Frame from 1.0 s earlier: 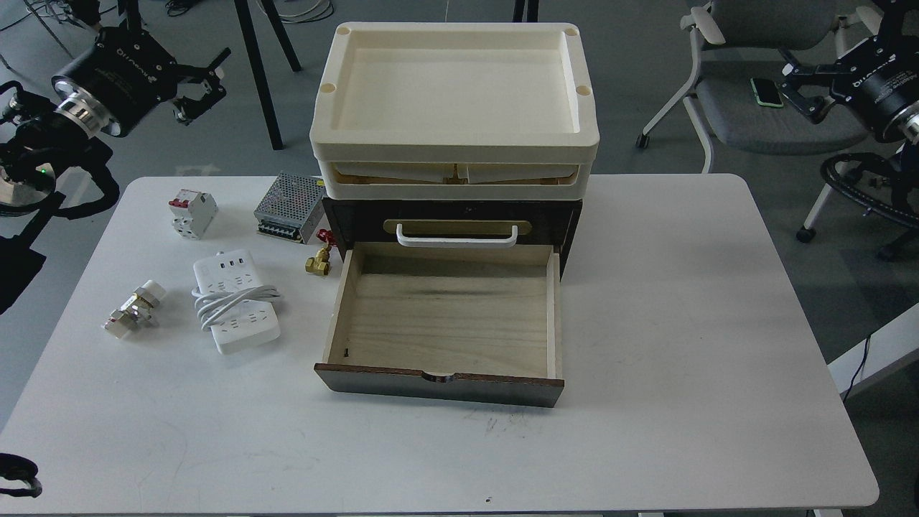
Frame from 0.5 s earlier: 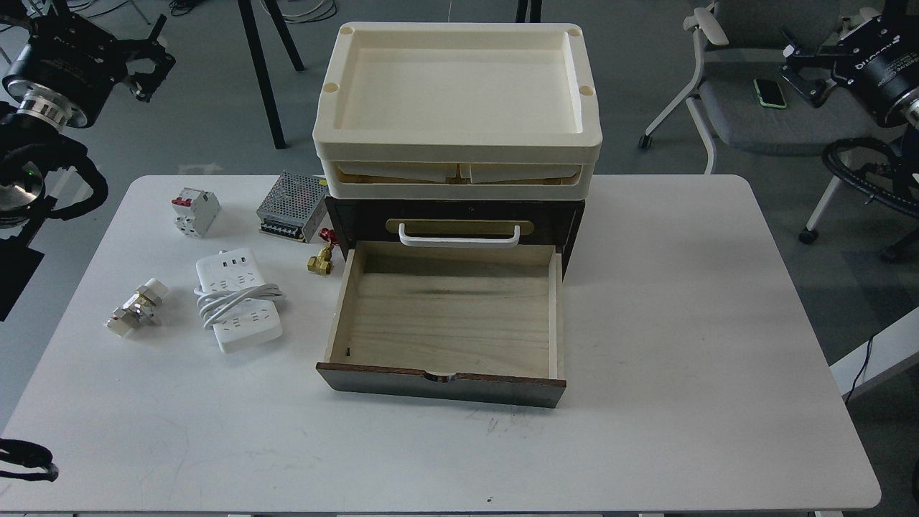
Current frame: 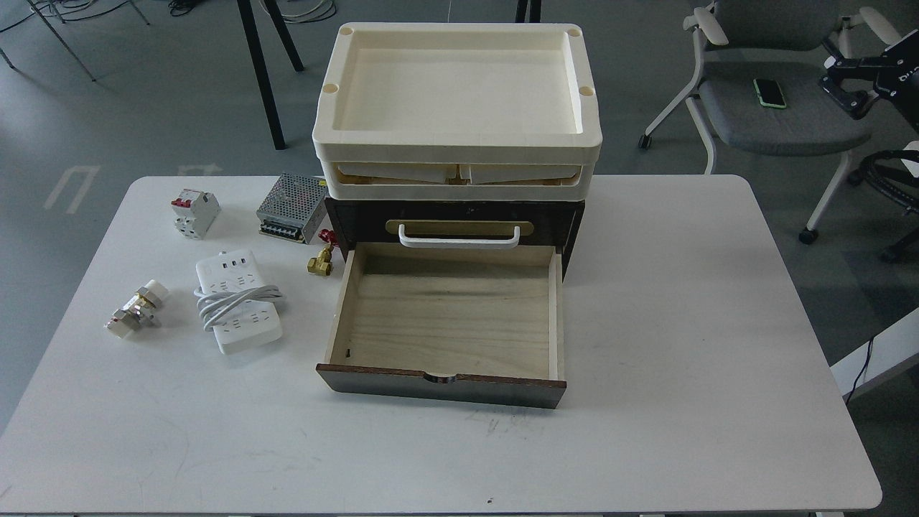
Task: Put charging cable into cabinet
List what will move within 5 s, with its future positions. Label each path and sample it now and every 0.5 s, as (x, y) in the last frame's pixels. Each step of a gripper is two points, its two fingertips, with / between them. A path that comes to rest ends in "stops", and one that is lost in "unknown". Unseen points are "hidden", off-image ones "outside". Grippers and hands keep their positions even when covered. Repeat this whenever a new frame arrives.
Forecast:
white power strip with cable: (238, 300) (238, 300) (238, 300) (238, 300) (237, 302) (238, 304) (246, 292) (371, 297) (447, 289) (454, 299) (455, 310)
robot's left gripper: outside (234, 143)/(183, 119) (249, 287)/(211, 246) (267, 305)/(237, 273) (256, 306)/(238, 287) (246, 294)/(246, 294) (245, 275)/(245, 275) (337, 278)/(337, 278) (455, 261)/(455, 261) (451, 288)/(451, 288) (448, 285)/(447, 284)
robot's right gripper: outside/(831, 36) outside/(830, 58) (906, 32)/(827, 86) (902, 48)/(825, 100) (900, 57)/(824, 109) (900, 70)/(825, 120) (912, 77)/(837, 127) (917, 79)/(841, 129) outside/(848, 140) outside/(846, 142) (918, 103)/(845, 151)

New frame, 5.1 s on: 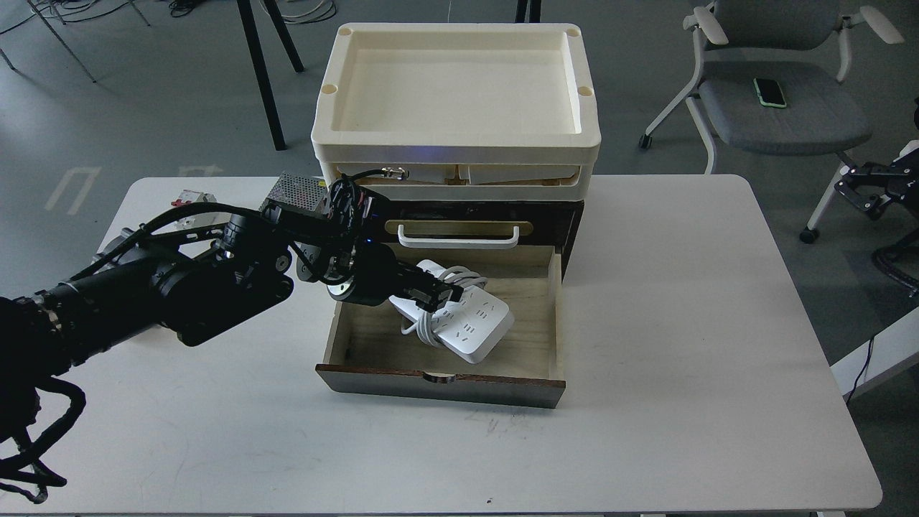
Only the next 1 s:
robot's left gripper: (453, 289)/(449, 286) (472, 269)/(434, 266) (300, 198)/(271, 212)

